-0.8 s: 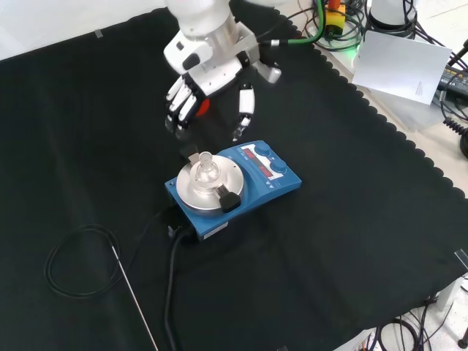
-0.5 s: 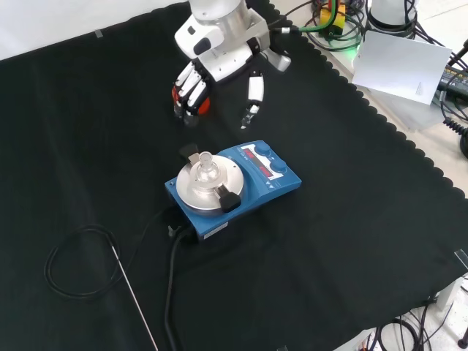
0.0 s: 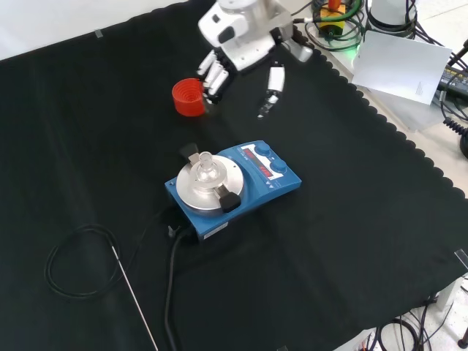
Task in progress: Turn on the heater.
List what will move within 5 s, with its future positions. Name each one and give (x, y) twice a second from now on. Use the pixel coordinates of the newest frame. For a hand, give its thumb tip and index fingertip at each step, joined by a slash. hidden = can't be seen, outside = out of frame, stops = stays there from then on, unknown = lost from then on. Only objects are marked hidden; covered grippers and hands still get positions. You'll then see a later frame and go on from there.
white five-fingered robot hand: (260, 116)/(211, 110) (286, 117)/(240, 117) (306, 117)/(265, 123) (310, 116)/(275, 129) (313, 120)/(276, 137) (315, 126)/(276, 146) (314, 131)/(276, 153) (312, 132)/(276, 156) stops

